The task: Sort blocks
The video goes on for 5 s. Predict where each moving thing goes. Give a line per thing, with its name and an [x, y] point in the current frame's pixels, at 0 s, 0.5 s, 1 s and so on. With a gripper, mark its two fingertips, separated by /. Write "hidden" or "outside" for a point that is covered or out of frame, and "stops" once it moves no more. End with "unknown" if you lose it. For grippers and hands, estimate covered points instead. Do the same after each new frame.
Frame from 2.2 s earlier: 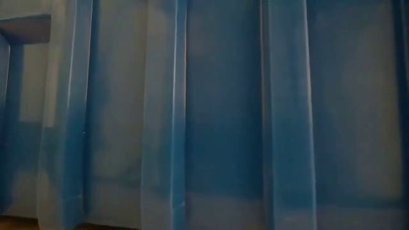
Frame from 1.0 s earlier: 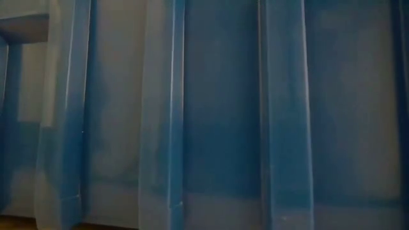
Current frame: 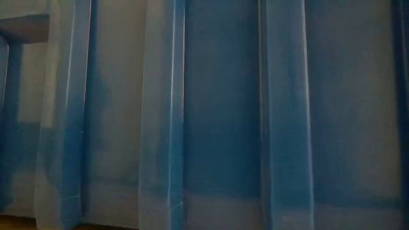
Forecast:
large blue plastic bin: [203, 112] [203, 112] [203, 112] [203, 112] [203, 112] [203, 112] [203, 112] [203, 112] [203, 112] [203, 111] [198, 104]

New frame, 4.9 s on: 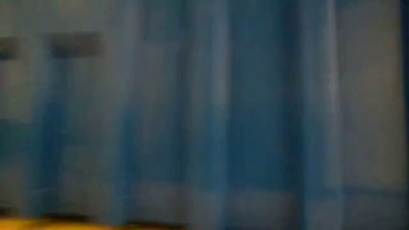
large blue plastic bin: [203, 109] [178, 85] [173, 80] [173, 80] [226, 80] [256, 80] [277, 80] [284, 80] stops
clear plastic container: hidden hidden hidden hidden hidden hidden [69, 125] [69, 125] [69, 125] [69, 125] [59, 122]
long green toy block: hidden hidden hidden hidden hidden hidden [95, 141] [95, 141] [95, 141] [95, 141] [84, 142]
light blue number cube: hidden hidden hidden hidden hidden hidden [82, 140] [82, 140] [82, 140] [82, 140] [57, 142]
black robot gripper: outside outside outside outside outside outside outside [131, 80]/[137, 78] [79, 83]/[84, 80] [81, 119]/[88, 118] [74, 106]/[80, 104]

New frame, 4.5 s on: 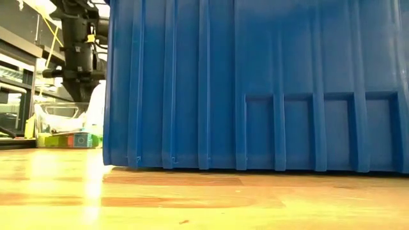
clear plastic container: [69, 125] [59, 122] [50, 120] [42, 118] [42, 118] [42, 118] [46, 117] [49, 116] stops
yellow toy block: hidden hidden hidden [61, 129] [61, 129] [60, 130] [66, 131] [69, 131] [66, 132] [64, 132] [59, 131]
teal toy block: hidden hidden hidden [78, 127] [78, 127] [76, 128] [75, 129] [74, 129] [72, 129] stops
long green toy block: [95, 141] [84, 142] [74, 143] [65, 144] [65, 144] [65, 144] [69, 144] stops
light blue number cube: [82, 140] [57, 142] [31, 144] [11, 145] [11, 145] [11, 145] [17, 145] [21, 145] stops
black robot gripper: [81, 119]/[88, 118] [74, 106]/[80, 104] [66, 93]/[72, 91] [58, 86]/[64, 83] [60, 105]/[72, 100] [59, 120]/[75, 119] [66, 129]/[76, 129] [71, 131]/[77, 128] [71, 130]/[76, 127] [72, 128]/[76, 127] [63, 125]/[69, 123]

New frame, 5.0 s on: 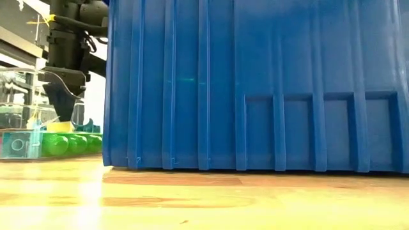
yellow toy block: [59, 131] [62, 134] [64, 136] [66, 137] [68, 133] [64, 119] hidden hidden hidden hidden hidden
black robot gripper: [63, 125]/[69, 123] [63, 126]/[67, 125] [62, 128]/[66, 127] [62, 131]/[69, 130] [67, 133]/[73, 131] [63, 121]/[68, 119] outside outside outside outside [68, 75]/[82, 71]

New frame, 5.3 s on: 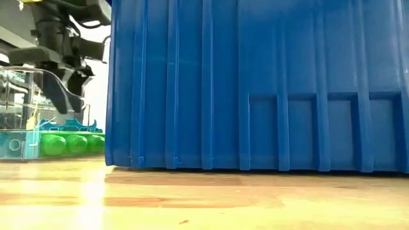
clear plastic container: [49, 116] [48, 116] [47, 115] [46, 115] [46, 115] [46, 115] [46, 115] [47, 115] [45, 116] [41, 117] [40, 117]
teal toy block: [70, 128] [73, 125] [75, 121] [121, 51] hidden hidden hidden hidden hidden hidden hidden
long green toy block: [73, 144] [73, 144] [74, 145] [73, 145] [73, 145] [73, 145] [73, 145] [74, 145] [77, 124] [81, 90] hidden
light blue number cube: [19, 145] [19, 146] [18, 146] [17, 146] [17, 146] [17, 146] [17, 146] [18, 146] [13, 146] [5, 145] [1, 144]
black robot gripper: [63, 114]/[79, 112] [71, 118]/[82, 115] [79, 121]/[85, 118] [125, 50]/[131, 47] outside outside [72, 88]/[83, 87] [66, 117]/[86, 114] [68, 118]/[90, 118] [78, 89]/[95, 93] outside

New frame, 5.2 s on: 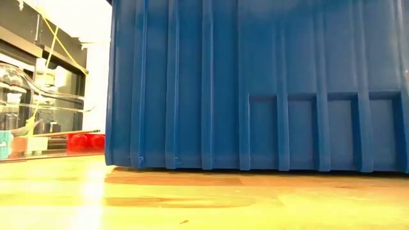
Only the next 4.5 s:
clear plastic container: [40, 117] [40, 117] [40, 117] [40, 117] [46, 118] [49, 118] stops
red toy block: [87, 141] [87, 141] [87, 141] [87, 141] [91, 141] [92, 140] [92, 138] [93, 131] [94, 134] [94, 134]
light blue number cube: [1, 144] [1, 144] [1, 144] [1, 144] [9, 144] [15, 144] [20, 143] stops
black robot gripper: outside outside [116, 67]/[125, 65] [89, 111]/[97, 108] [93, 140]/[98, 136] [97, 145]/[100, 141] [98, 146]/[101, 141] [109, 90]/[114, 86] outside [104, 112]/[112, 110]

